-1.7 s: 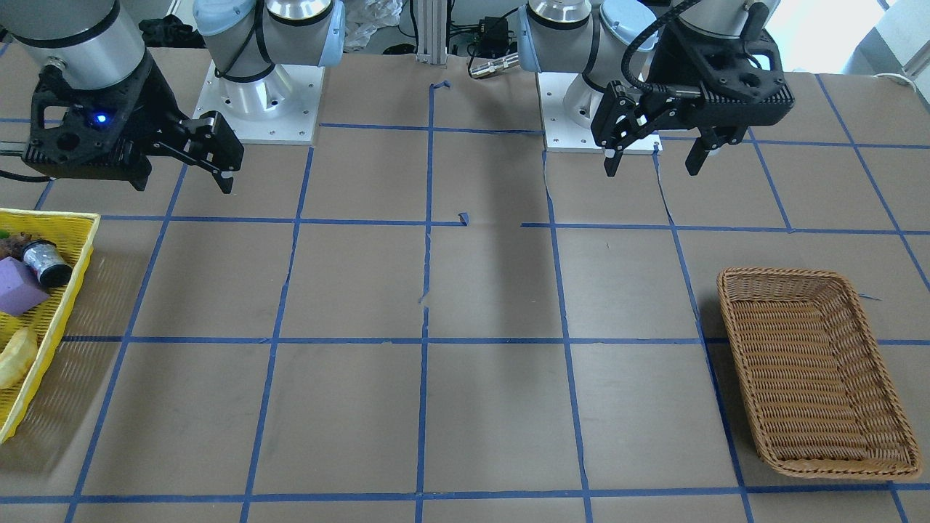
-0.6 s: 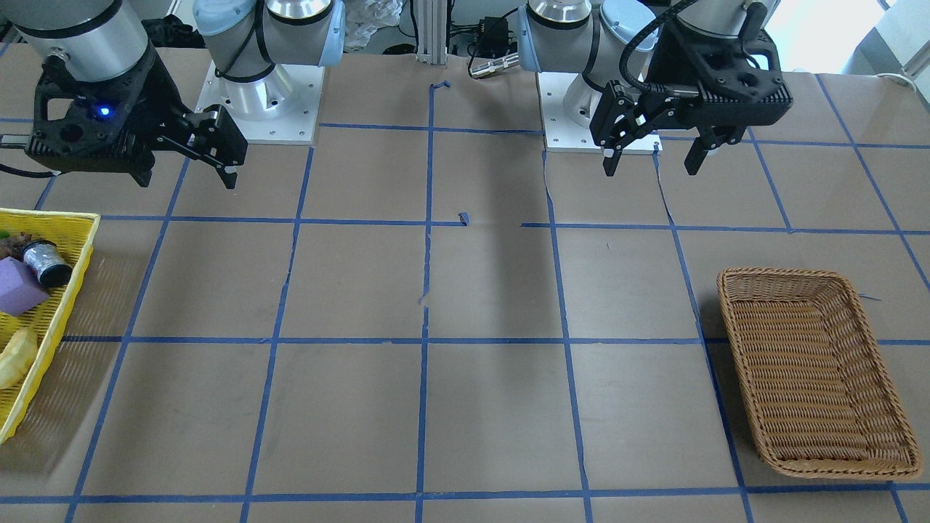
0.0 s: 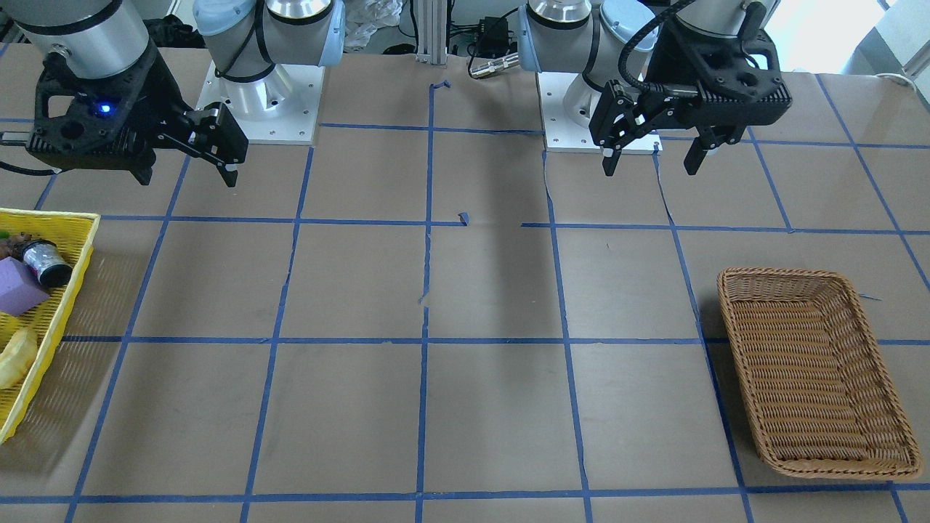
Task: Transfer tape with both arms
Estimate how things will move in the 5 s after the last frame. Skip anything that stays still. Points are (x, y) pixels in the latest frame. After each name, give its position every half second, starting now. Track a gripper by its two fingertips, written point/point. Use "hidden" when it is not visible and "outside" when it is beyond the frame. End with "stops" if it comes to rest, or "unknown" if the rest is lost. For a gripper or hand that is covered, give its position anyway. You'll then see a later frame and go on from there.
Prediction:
robot's right gripper: (231, 181)/(151, 179) (230, 181)/(151, 179) (235, 169)/(158, 167) (167, 195)/(86, 197) (12, 268)/outside outside outside outside outside outside (239, 319)/(225, 315)

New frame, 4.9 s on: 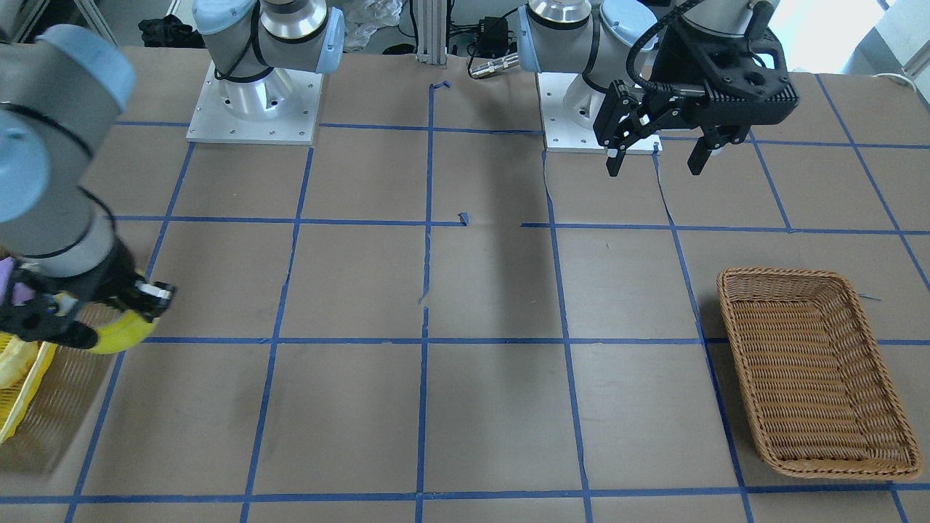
yellow tape roll: (119, 327) (229, 354) (340, 381) (434, 403) (434, 400) (434, 400) (434, 400) (436, 401) (440, 403) (461, 403) (588, 384)
robot's left gripper: (688, 171)/(614, 173) (688, 171)/(614, 173) (689, 170)/(614, 172) (690, 178)/(616, 181) (659, 240)/(594, 245) (586, 317)/(550, 352) (520, 368)/(494, 412) (474, 363)/(443, 405) (465, 365)/(446, 390) (472, 382)/(463, 390) (607, 379)/(595, 385)
robot's right gripper: (153, 317)/(137, 313) (374, 351)/(362, 346) (439, 406)/(427, 400) (472, 405)/(447, 396) (422, 387)/(362, 368) (268, 265)/(197, 256) (256, 192)/(183, 188) (254, 188)/(181, 184) (253, 184)/(178, 181) stops

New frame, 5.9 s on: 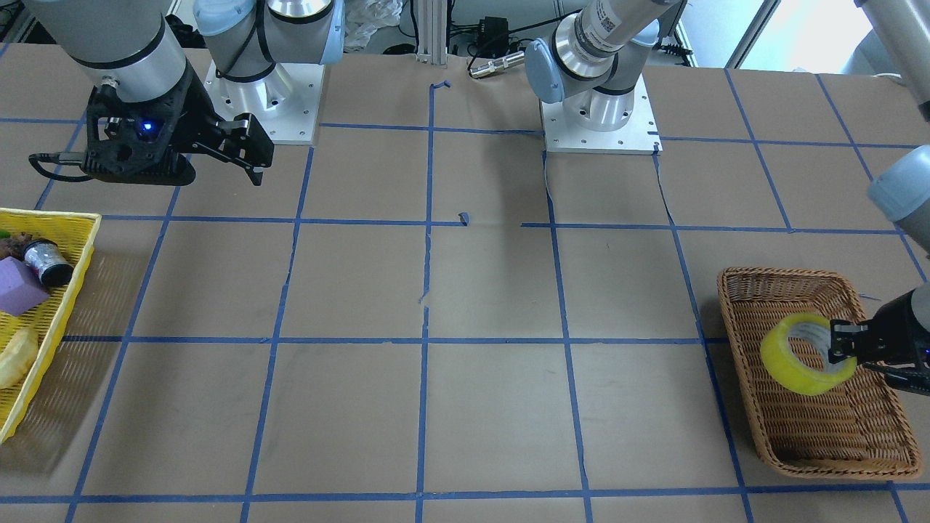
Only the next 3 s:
yellow tape roll: (806, 353) (801, 361) (796, 368) stops
robot's left gripper: (846, 360)/(832, 357) (850, 361)/(816, 356) (857, 328)/(792, 320) (741, 230)/(665, 234) (646, 194)/(569, 195) (637, 200)/(561, 199) (634, 198)/(558, 197)
robot's right gripper: (256, 180)/(182, 177) (256, 183)/(183, 180) (256, 187)/(182, 183) (249, 194)/(172, 191) (251, 201)/(174, 198) stops

